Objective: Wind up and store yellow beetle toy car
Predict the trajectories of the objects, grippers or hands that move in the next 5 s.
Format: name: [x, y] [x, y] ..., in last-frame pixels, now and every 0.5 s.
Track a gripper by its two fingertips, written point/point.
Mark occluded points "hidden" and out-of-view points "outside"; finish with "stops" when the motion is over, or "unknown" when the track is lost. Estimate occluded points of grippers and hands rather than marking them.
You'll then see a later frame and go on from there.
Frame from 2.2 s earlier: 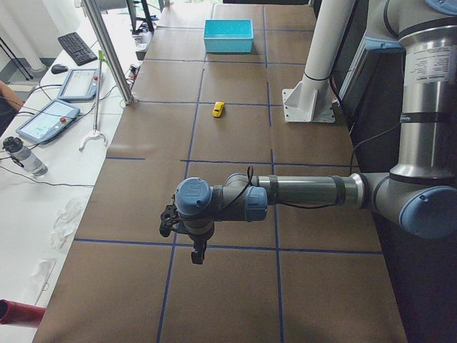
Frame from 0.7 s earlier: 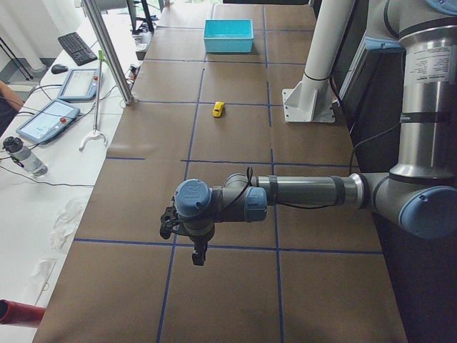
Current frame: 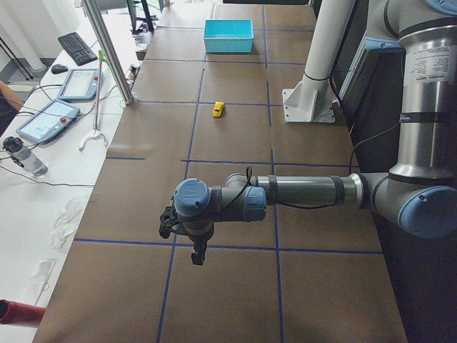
robot's left gripper: [202, 258]/[207, 231] [194, 232]/[200, 208] [181, 197]/[195, 180] [179, 170]/[199, 161] [192, 140]/[212, 137] [209, 120]/[227, 121] [204, 108]/[221, 109] [204, 104]/[220, 105] [211, 104]/[227, 105] stops

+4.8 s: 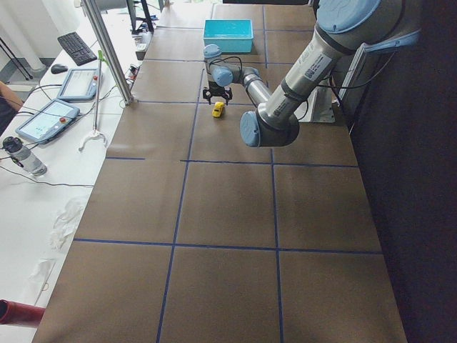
yellow beetle toy car: [218, 109] [218, 109] [218, 109] [217, 109] [216, 109] [214, 108] [213, 107] [211, 107] [212, 111] [213, 115] [212, 119]
robot's left gripper: [211, 105]/[227, 105] [212, 106]/[227, 107] [211, 107]/[226, 108] [212, 108]/[224, 109] [213, 108]/[221, 109] [211, 108]/[218, 109] [209, 107]/[217, 108] [209, 106]/[216, 107] [209, 108]/[217, 109] [210, 113]/[218, 113] [210, 117]/[217, 117]

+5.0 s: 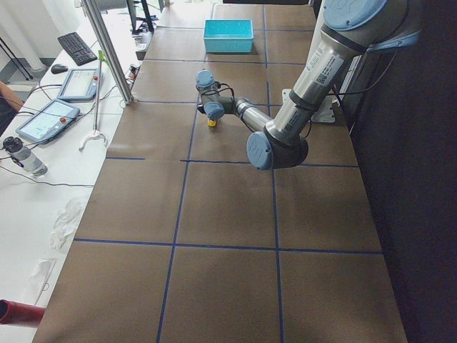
yellow beetle toy car: [212, 119] [216, 115] [220, 110] [223, 100] [227, 79] [230, 57] stops
robot's left gripper: [210, 117]/[217, 117] [211, 125]/[219, 126] [210, 129]/[224, 130] [208, 128]/[224, 129] [204, 125]/[221, 125] [197, 124]/[216, 120] [187, 136]/[205, 127] [176, 166]/[192, 151] [175, 208]/[187, 187] [183, 242]/[190, 217] [186, 248]/[192, 223]
robot's right gripper: [238, 3]/outside [238, 3]/outside [238, 3]/outside [238, 3]/outside [238, 3]/outside [238, 3]/outside [236, 3]/outside [228, 7]/[225, 1] [221, 13]/[216, 8] [218, 18]/[212, 11] [227, 26]/[218, 20]

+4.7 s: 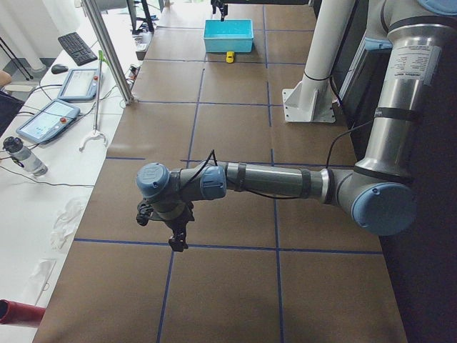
robot's left gripper: [186, 247]/[192, 222] [183, 247]/[190, 222] [184, 246]/[190, 220] [190, 245]/[195, 220] [190, 248]/[195, 223] [190, 251]/[196, 226] [191, 253]/[196, 227] stops
robot's right gripper: [220, 21]/[213, 14] [231, 26]/[222, 21] [242, 27]/[233, 24] [244, 29]/[231, 29] [244, 37]/[231, 38] [239, 44]/[226, 44] [235, 50]/[222, 50] [234, 53]/[221, 53] [233, 56]/[220, 56] [232, 56]/[222, 56] [227, 54]/[221, 54]

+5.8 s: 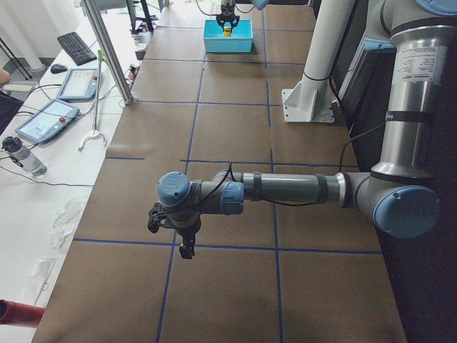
yellow beetle toy car: [227, 31] [231, 32] [234, 33] [235, 34] [235, 36] stops
robot's right gripper: [230, 33]/[223, 32] [237, 29]/[230, 29] [237, 32]/[231, 32] [237, 34]/[231, 34] [239, 34]/[228, 34] [237, 27]/[225, 26] [234, 15]/[224, 9] [235, 5]/outside [235, 0]/outside stops

